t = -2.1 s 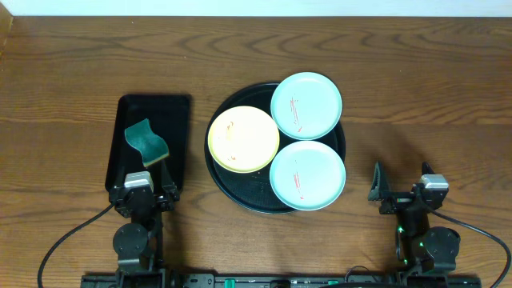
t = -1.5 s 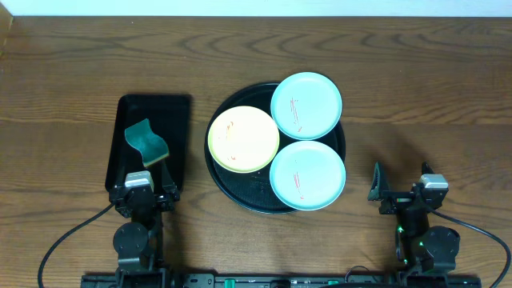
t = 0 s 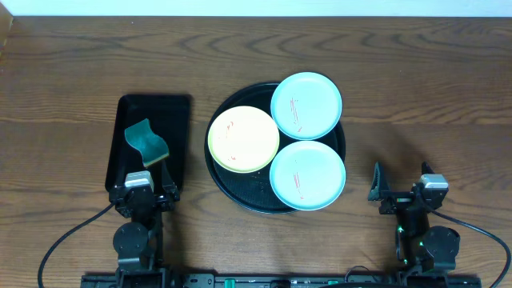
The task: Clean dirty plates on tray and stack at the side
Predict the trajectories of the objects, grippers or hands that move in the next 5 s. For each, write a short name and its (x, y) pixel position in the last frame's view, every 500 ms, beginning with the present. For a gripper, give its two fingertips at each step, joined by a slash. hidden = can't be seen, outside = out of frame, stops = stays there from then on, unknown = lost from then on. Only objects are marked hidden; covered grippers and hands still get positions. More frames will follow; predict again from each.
robot's left gripper: (126, 168)/(162, 163) (126, 168)/(162, 163) (126, 168)/(162, 163) (126, 168)/(162, 163) (126, 168)/(162, 163) (122, 165)/(159, 160) (117, 133)/(155, 128) (138, 129)/(172, 124) (117, 134)/(150, 122) (104, 139)/(136, 124) (103, 138)/(135, 123)
robot's right gripper: (378, 163)/(421, 163) (378, 163)/(421, 163) (378, 163)/(421, 163) (378, 163)/(421, 163) (379, 162)/(421, 163) (383, 156)/(427, 155) (378, 118)/(422, 118) (359, 99)/(396, 104) (292, 113)/(311, 114) (269, 134)/(278, 134) (275, 133)/(280, 134)

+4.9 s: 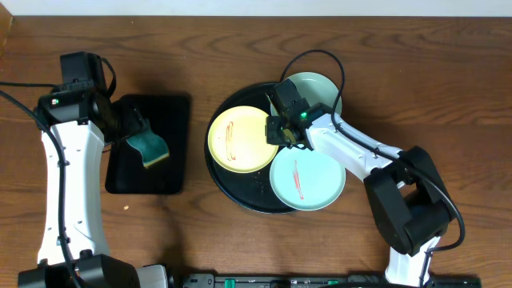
green and yellow sponge: (146, 143) (146, 143) (146, 143) (146, 143) (146, 143) (146, 143) (148, 144) (149, 144) (166, 120) (215, 129) (232, 140)
robot's left gripper: (103, 138)/(135, 123) (107, 140)/(138, 126) (121, 139)/(148, 126) (139, 144)/(158, 134) (136, 145)/(159, 133) (133, 150)/(156, 137) (141, 148)/(152, 142) (147, 145)/(148, 144) (164, 108)/(166, 108) (222, 124)/(224, 124) (233, 138)/(235, 138)

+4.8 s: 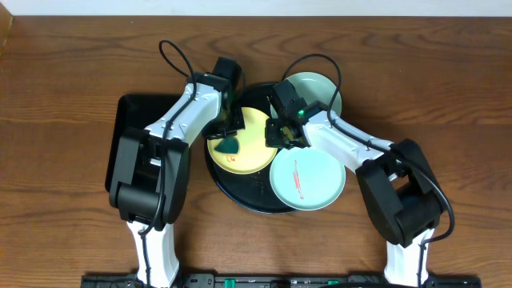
green and yellow sponge: (227, 136) (238, 147) (226, 134) (230, 134) (225, 138) (230, 139) (229, 144) (231, 144) (235, 142) stops
light blue plate: (307, 175) (307, 175) (293, 182) (295, 182) (299, 179) (301, 178) stops
robot's left gripper: (227, 135)/(229, 135) (241, 147)/(242, 147) (222, 132)/(224, 132) (237, 133)/(239, 133) (217, 134)/(219, 134) (238, 144)/(240, 143) (224, 139)/(226, 138) (232, 149)/(234, 148) (233, 139)/(235, 139) (242, 142)/(244, 142) (238, 143)/(240, 143)

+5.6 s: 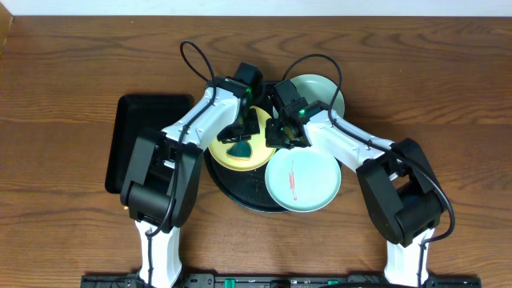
green and yellow sponge: (239, 142) (237, 143) (229, 133) (188, 116) (160, 111) (154, 113) (155, 114) (156, 117) (159, 117) (162, 117) (163, 117)
yellow plate: (243, 138) (242, 140) (242, 138) (241, 138) (243, 127) (245, 103) (255, 100) (280, 98) (319, 112) (358, 125) (382, 133)
robot's left gripper: (239, 138)/(241, 137) (238, 143)/(240, 143) (232, 133)/(234, 132) (178, 92)/(180, 91) (147, 101)/(149, 100) (148, 103)/(150, 102) (148, 105)/(150, 104) (150, 108)/(152, 107) (158, 107)/(160, 106) stops
robot's right gripper: (276, 140)/(276, 140) (276, 140)/(276, 140) (276, 140)/(276, 140) (274, 137)/(274, 137) (272, 115)/(272, 115) (272, 97)/(272, 97) (276, 97)/(276, 97) (318, 86)/(318, 86) (418, 98)/(418, 98) (420, 128)/(420, 128) (409, 133)/(422, 135)

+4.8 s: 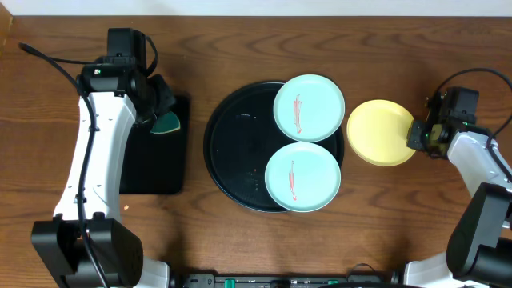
green and yellow sponge: (163, 117) (163, 117) (163, 117) (163, 118) (166, 120) (177, 121) (200, 129) (230, 144) (238, 147) (238, 146) (234, 147)
light blue plate: (302, 178) (302, 178) (302, 178) (300, 181) (280, 175) (250, 156) (242, 151) (241, 149) stops
robot's left gripper: (158, 107)/(160, 106) (158, 107)/(160, 106) (158, 107)/(160, 106) (158, 108)/(160, 107) (159, 110)/(161, 109) (171, 110)/(173, 109) (199, 119)/(201, 119) (230, 142)/(231, 142) (244, 143)/(245, 143) (236, 142)/(238, 142) (242, 152)/(244, 152)
robot's right gripper: (414, 137)/(424, 139) (373, 107)/(385, 109) (335, 157)/(347, 159) (329, 180)/(337, 180) (315, 163)/(315, 163) (283, 149)/(283, 149) (274, 144)/(274, 144) stops

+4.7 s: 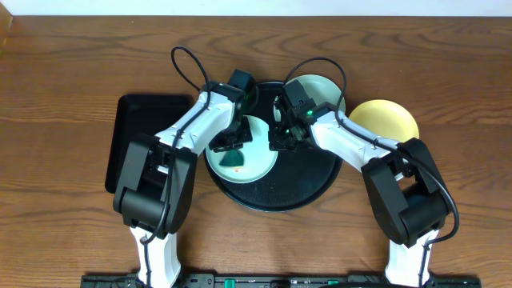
green and yellow sponge: (231, 150) (236, 146) (239, 143) (240, 142) (212, 127) (192, 126) (216, 145) (222, 150) (227, 155) (237, 158) (230, 144)
robot's left gripper: (231, 149)/(233, 148) (245, 146)/(247, 146) (232, 139)/(234, 138) (250, 143)/(252, 142) (211, 120)/(213, 119) (183, 113)/(185, 112) (226, 141)/(228, 141) (239, 153)/(241, 153) (219, 139)/(221, 139) (248, 159)/(250, 159) (223, 128)/(225, 128)

